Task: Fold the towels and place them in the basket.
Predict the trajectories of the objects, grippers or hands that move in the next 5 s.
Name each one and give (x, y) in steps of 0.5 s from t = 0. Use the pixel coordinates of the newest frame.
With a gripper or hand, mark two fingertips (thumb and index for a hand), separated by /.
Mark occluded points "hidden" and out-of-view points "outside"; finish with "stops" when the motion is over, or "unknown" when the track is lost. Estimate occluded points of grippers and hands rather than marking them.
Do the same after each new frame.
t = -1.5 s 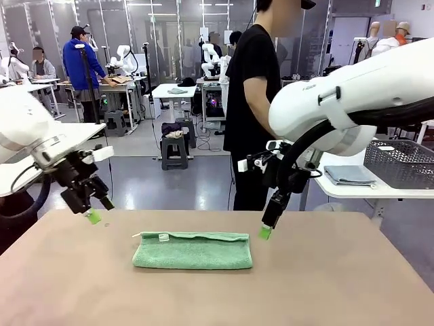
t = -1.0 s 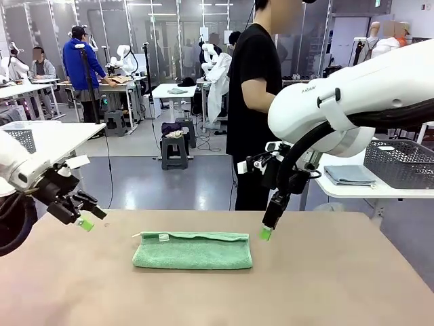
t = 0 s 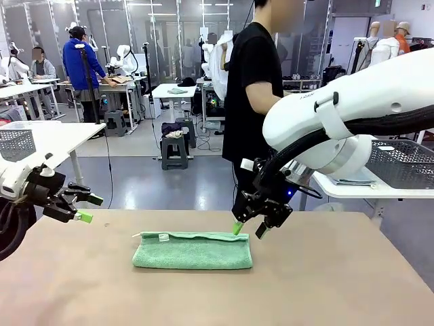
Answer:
hand on the left: outside outside outside (305, 137)/(307, 144) (322, 131)/(325, 138) (327, 135)/(329, 141) (326, 138)/(328, 145) (299, 152)/(299, 160) (265, 168)/(262, 178) (261, 172)/(257, 179) (306, 149)/(306, 156)
hand on the right: outside outside outside (290, 130)/(294, 132) outside outside outside outside (325, 131)/(334, 128) (318, 143)/(325, 143) (315, 136)/(322, 137)
robot's right gripper: (257, 237)/(234, 232) (257, 237)/(234, 233) (247, 243)/(224, 238) (255, 248)/(233, 242) (257, 247)/(235, 240) (258, 249)/(236, 244) (258, 253)/(236, 248) (255, 254)/(236, 251) (251, 255)/(242, 253) (246, 254)/(245, 254) (246, 254)/(245, 254)

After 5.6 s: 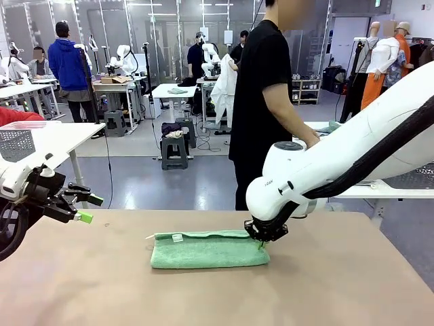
green towel with loop: (209, 249) (208, 250) (199, 250) (191, 251) (176, 254) stops
hand on the left: (322, 145)/(320, 153) (322, 144)/(321, 152) outside outside (357, 175)/(358, 182) (351, 179)/(350, 188) (338, 177)/(336, 184) outside outside outside outside
robot's right gripper: (262, 247)/(261, 247) (255, 239)/(254, 239) (238, 232)/(237, 232) (199, 235)/(198, 235) (160, 243)/(159, 243) (155, 236)/(154, 235) (162, 233)/(156, 231) (168, 233)/(149, 225) (185, 250)/(164, 243) (211, 251)/(191, 239) (210, 254)/(191, 240)

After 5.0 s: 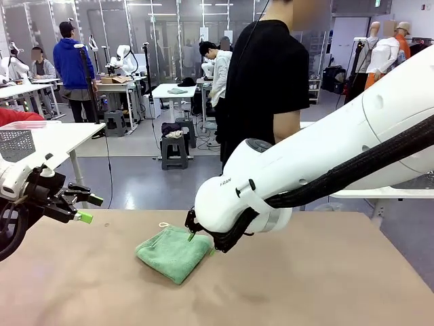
light blue towel: hidden hidden hidden hidden hidden (303, 108) (306, 116) (299, 124) (285, 132) (273, 139) (260, 142)
hand on the left: outside outside outside outside outside (248, 177)/(243, 185) (279, 137)/(276, 145) (288, 120)/(286, 127) (282, 118)/(280, 124) (277, 115)/(274, 121) (269, 116)/(264, 123)
hand on the right: outside outside (309, 127)/(317, 124) (305, 120)/(313, 116) (301, 113)/(308, 107) (297, 107)/(304, 98) (298, 105)/(307, 101) (294, 106)/(302, 107) (285, 111)/(291, 116) (276, 114)/(281, 123) (267, 117)/(270, 128)
robot's right gripper: (210, 254)/(191, 240) (210, 253)/(191, 239) (210, 253)/(191, 239) (211, 256)/(192, 242) (210, 261)/(192, 247) (203, 261)/(185, 248) (202, 264)/(184, 251) (196, 264)/(185, 256) (191, 260)/(190, 260) stops

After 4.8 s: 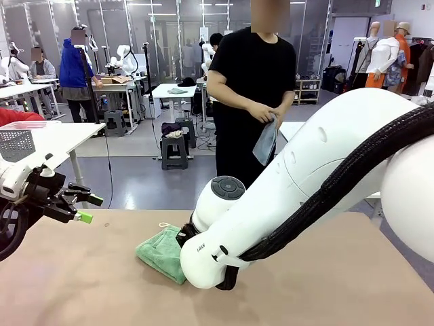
green towel with loop: (172, 254) (186, 248) (226, 237) (256, 229) (263, 227) (276, 228) (301, 227) (325, 226) (332, 226) stops
light blue towel: (267, 140) (251, 144) (235, 148) (223, 152) (220, 156) (222, 163) (224, 171) (227, 180) (228, 182) (226, 187) (223, 199)
hand on the left: (277, 113)/(272, 121) (257, 120)/(253, 126) (233, 124)/(230, 131) (218, 127)/(215, 134) (213, 130)/(213, 137) (217, 135)/(218, 142) (224, 142)/(223, 148) (231, 148)/(228, 154) (229, 153)/(227, 160) (217, 165)/(215, 171) (202, 174)/(202, 181)
hand on the right: (273, 114)/(277, 127) (256, 120)/(258, 129) (235, 122)/(237, 130) (229, 126)/(230, 134) (231, 132)/(231, 140) (233, 138)/(231, 146) (233, 143)/(231, 152) (234, 148)/(231, 157) (237, 156)/(233, 164) (244, 161)/(239, 169) (244, 166)/(241, 175)
robot's right gripper: (191, 260)/(190, 259) (204, 250)/(202, 249) (247, 226)/(245, 226) (275, 222)/(273, 222) (277, 222)/(276, 222) (280, 223)/(278, 223) (312, 224)/(310, 225) (344, 219)/(343, 220) (351, 218)/(342, 220) (364, 207)/(343, 213) (403, 194)/(373, 195)

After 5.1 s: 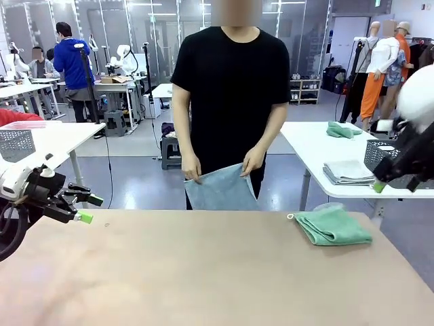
light blue towel: (222, 202) (210, 213) (194, 222) (187, 223) (194, 210) (201, 196) (203, 214) (197, 280) (195, 271) (195, 267) (195, 267)
hand on the left: (199, 176)/(199, 183) (182, 185)/(180, 191) (161, 189)/(159, 194) (152, 192)/(153, 198) (146, 157)/(144, 165) (141, 122)/(136, 133) (143, 135)/(137, 149) (158, 223)/(153, 237) (158, 218)/(153, 231) (165, 203)/(167, 211) (169, 206)/(167, 213)
hand on the right: (244, 167)/(241, 176) (235, 179)/(233, 188) (221, 190)/(220, 198) (210, 187)/(213, 194) (233, 154)/(236, 163) (257, 121)/(260, 132) (266, 139)/(268, 152) (253, 232)/(252, 246) (245, 223)/(247, 236) (259, 200)/(266, 209) (259, 183)/(265, 190)
robot's right gripper: (411, 189)/(380, 188) (423, 174)/(388, 171) (420, 178)/(385, 176) (421, 178)/(387, 175) (421, 178)/(387, 175) (421, 178)/(387, 175) (421, 178)/(387, 175) (421, 178)/(387, 175) (421, 178)/(387, 175) (421, 178)/(387, 175) (416, 177)/(383, 175)

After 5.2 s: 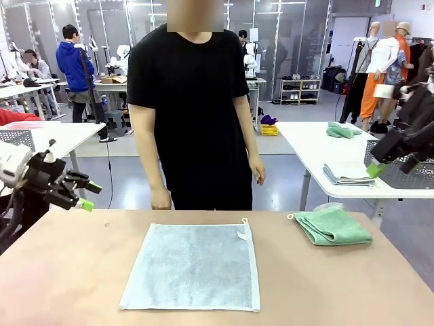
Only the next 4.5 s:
crumpled green towel: (342, 130) hidden hidden (342, 130) hidden hidden hidden (308, 134) (306, 129) (315, 122)
hand on the left: (170, 209)/(165, 217) (210, 200)/(204, 207) outside (254, 168)/(250, 177) outside outside outside (311, 109)/(308, 117) (319, 101)/(317, 109) (330, 88)/(332, 96)
hand on the right: (256, 178)/(261, 185) (275, 154)/(280, 159) outside outside outside outside outside outside (305, 108)/(310, 111) (303, 108)/(308, 112)
robot's left gripper: (93, 207)/(101, 190) (118, 199)/(120, 181) (118, 212)/(120, 192) (112, 238)/(118, 213) (107, 252)/(112, 224) (108, 253)/(114, 225) (113, 265)/(120, 236) (113, 289)/(122, 257) (117, 300)/(128, 267) (120, 308)/(131, 275)
robot's right gripper: (398, 172)/(368, 173) (324, 161)/(307, 180) (273, 206)/(269, 233) (261, 231)/(261, 259) (261, 233)/(261, 261) (260, 233)/(260, 261) (256, 240)/(257, 269) (252, 260)/(251, 291) (250, 271)/(249, 302) (252, 279)/(252, 311)

